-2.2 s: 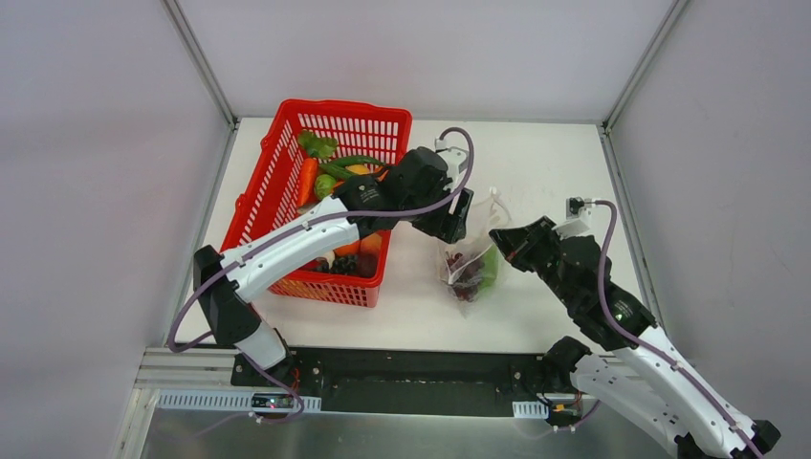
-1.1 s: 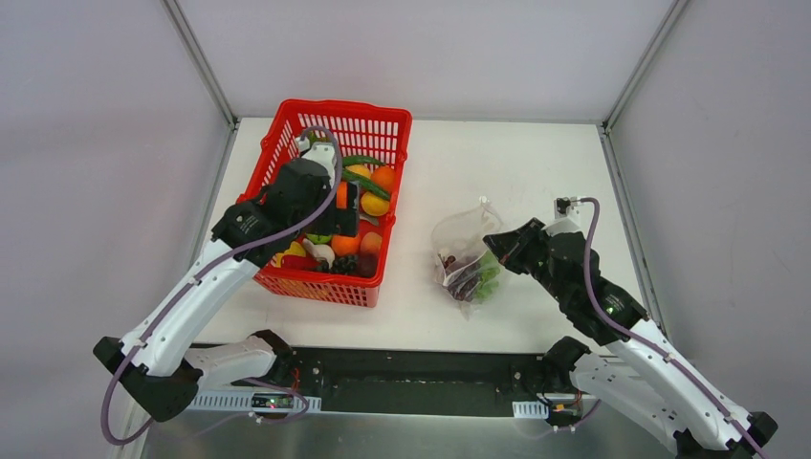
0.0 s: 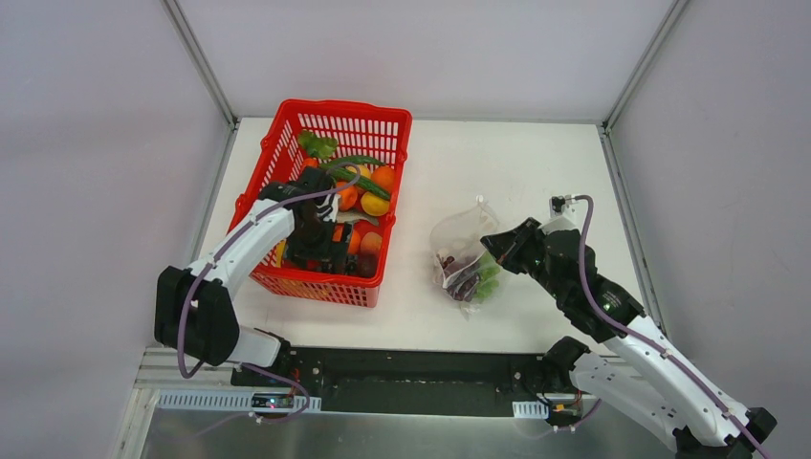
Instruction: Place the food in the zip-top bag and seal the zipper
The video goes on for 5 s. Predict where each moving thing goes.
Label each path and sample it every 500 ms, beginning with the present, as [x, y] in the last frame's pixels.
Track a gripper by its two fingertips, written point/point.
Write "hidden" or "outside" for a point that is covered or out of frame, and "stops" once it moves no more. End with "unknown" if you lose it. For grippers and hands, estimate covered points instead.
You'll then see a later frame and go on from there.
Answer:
clear zip-top bag: [466, 256] [466, 256] [465, 256] [465, 256] [465, 256] [465, 256] [463, 258] [458, 261] [455, 265] stops
bunch of black grapes: [345, 265] [344, 264] [342, 264] [336, 258] [330, 251] [323, 245] [328, 225] [350, 214] [402, 230] [433, 253] [445, 251]
robot's left gripper: [308, 267]/[343, 272] [313, 277]/[332, 280] [308, 274]/[334, 279] [313, 281]/[333, 284] [323, 278]/[325, 278] [316, 258]/[318, 258] [319, 237]/[322, 237] [348, 225]/[350, 226] [400, 238]/[402, 239] [431, 260]/[432, 261] [447, 258]/[449, 259]
robot's right gripper: [484, 238]/[484, 238] [483, 238]/[484, 238] [483, 238]/[483, 238] [482, 238]/[482, 238] [483, 238]/[483, 238] [482, 238]/[482, 238] [480, 240]/[480, 240] [468, 246]/[468, 246] [462, 249]/[463, 249] stops

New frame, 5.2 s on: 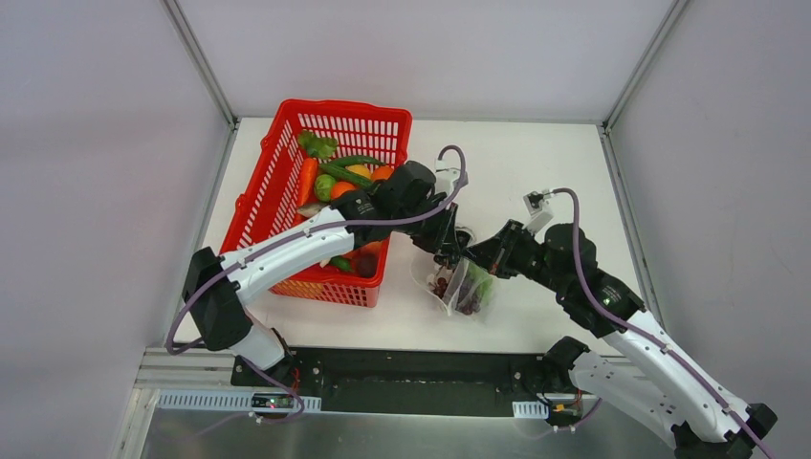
clear zip-top bag: [455, 271] [460, 271] [469, 269] [474, 268] [469, 257] [465, 247] [464, 247] [462, 249] [459, 253] stops
bunch of black grapes: [450, 250] [450, 267] [457, 264] [462, 263] [459, 257] [456, 252] [457, 252] [457, 255] [457, 258] stops
robot's left gripper: [457, 250]/[459, 251] [453, 244]/[471, 254] [441, 233]/[461, 246] [425, 245]/[448, 256] [448, 248]/[448, 248] [445, 235]/[446, 235] [448, 235]/[448, 235] [433, 225]/[451, 234] [384, 195]/[422, 213] [315, 204]/[354, 206] [334, 232]/[367, 232]
robot's right gripper: [463, 251]/[463, 251] [473, 243]/[473, 243] [483, 238]/[483, 238] [490, 239]/[490, 240] [490, 242]/[491, 242] [499, 243]/[500, 243] [493, 240]/[498, 243] [495, 241]/[495, 241] [486, 242]/[486, 242] stops

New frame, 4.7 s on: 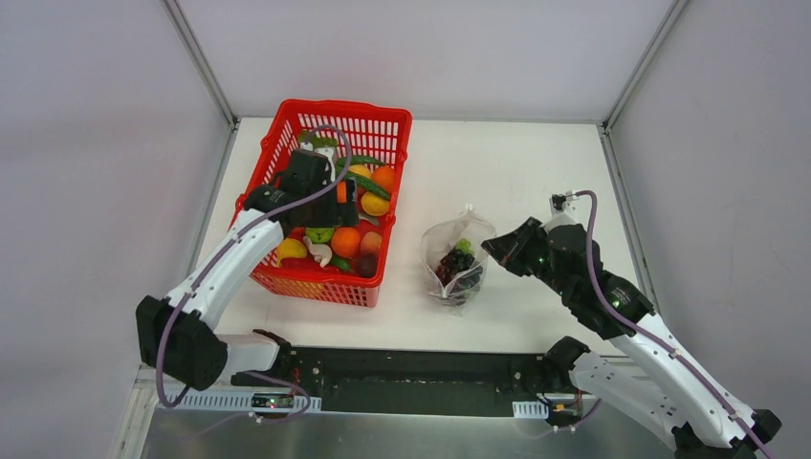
orange: [346, 242] [346, 242] [342, 231] [337, 219] [341, 206] [382, 206] [444, 229] [458, 247] [448, 263] stops
robot's left gripper: [321, 219]/[358, 220] [332, 236]/[365, 235] [333, 239]/[357, 236] [331, 234]/[355, 231] [328, 216]/[352, 213] [364, 206]/[387, 212] [436, 232]/[455, 246] [446, 236]/[469, 253] [432, 225]/[459, 246] [345, 205]/[386, 215] [299, 219]/[340, 215]

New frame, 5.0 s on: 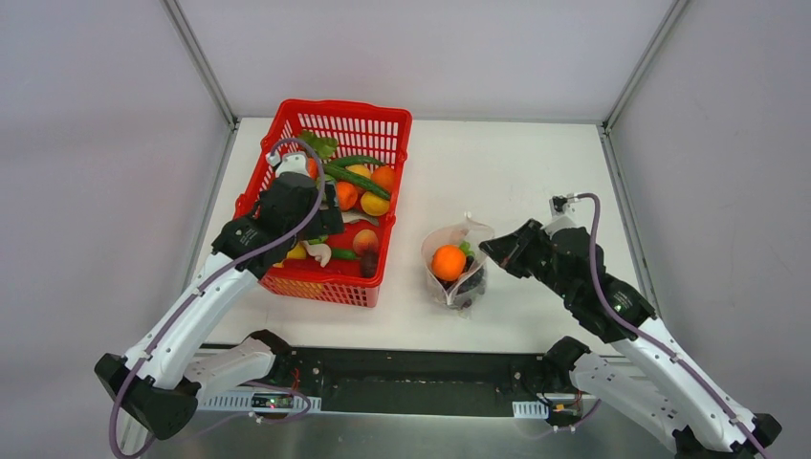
white garlic bulb: [319, 252] [319, 252] [319, 252] [320, 250] [326, 254] [331, 260] [328, 260] [327, 254] [323, 225] [337, 229] [359, 230]
robot's left gripper: [296, 220]/[337, 216] [288, 238]/[327, 229] [297, 243]/[330, 235] [294, 238]/[316, 231] [304, 245]/[324, 238] [312, 250]/[316, 249] [314, 246]/[315, 245] [313, 236]/[314, 236] [310, 206]/[310, 206] [328, 209]/[328, 209] [336, 206]/[337, 206]
robot's right gripper: [482, 244]/[482, 244] [467, 250]/[467, 250] stops

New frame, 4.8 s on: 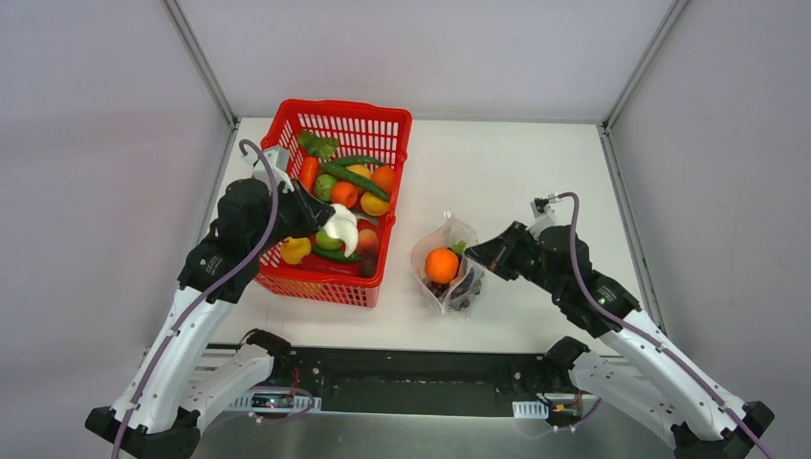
clear zip-top bag: [447, 265] [445, 266] [445, 266] [446, 267] [448, 266] [453, 263] [458, 262] [462, 264] [465, 264] [465, 264] [455, 258]
orange: [442, 265] [441, 266] [440, 266] [441, 265] [443, 262] [447, 257] [451, 255] stops
white garlic bulb: [342, 227] [396, 236] [434, 249] [447, 257] [452, 256] [454, 262] [459, 263] [465, 263] [469, 265] [471, 267] [458, 265]
robot's left gripper: [333, 207]/[333, 207] [380, 209]/[380, 209] [440, 229]/[441, 229] [446, 238]/[447, 238] [458, 227]/[462, 229] [442, 224]/[463, 232] [415, 223]/[440, 236] [419, 242]/[438, 252] [412, 242]/[436, 254] [431, 250]/[432, 250] [447, 227]/[447, 227]
robot's right gripper: [467, 250]/[467, 250] [464, 252]/[464, 252] [463, 253]/[463, 253] [462, 249]/[462, 249] [460, 246]/[460, 246] [470, 241]/[470, 241] [474, 243]/[475, 243] [486, 241]/[486, 241] [490, 240]/[490, 240] [495, 241]/[495, 241] [473, 247]/[473, 247]

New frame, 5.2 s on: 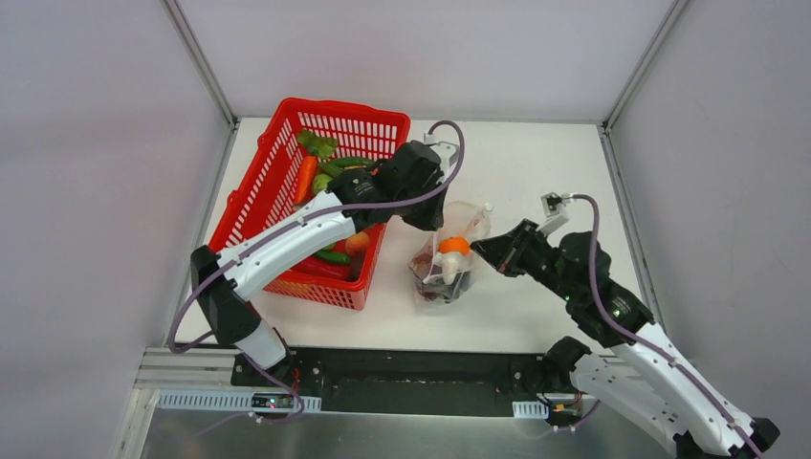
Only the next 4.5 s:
robot's left gripper: [443, 222]/[443, 222] [444, 230]/[444, 230] [433, 231]/[442, 236] [410, 212]/[437, 226] [341, 203]/[380, 212] [303, 207]/[343, 204] [306, 216]/[340, 205] [309, 238]/[341, 228] [314, 242]/[331, 237] [324, 209]/[344, 205]

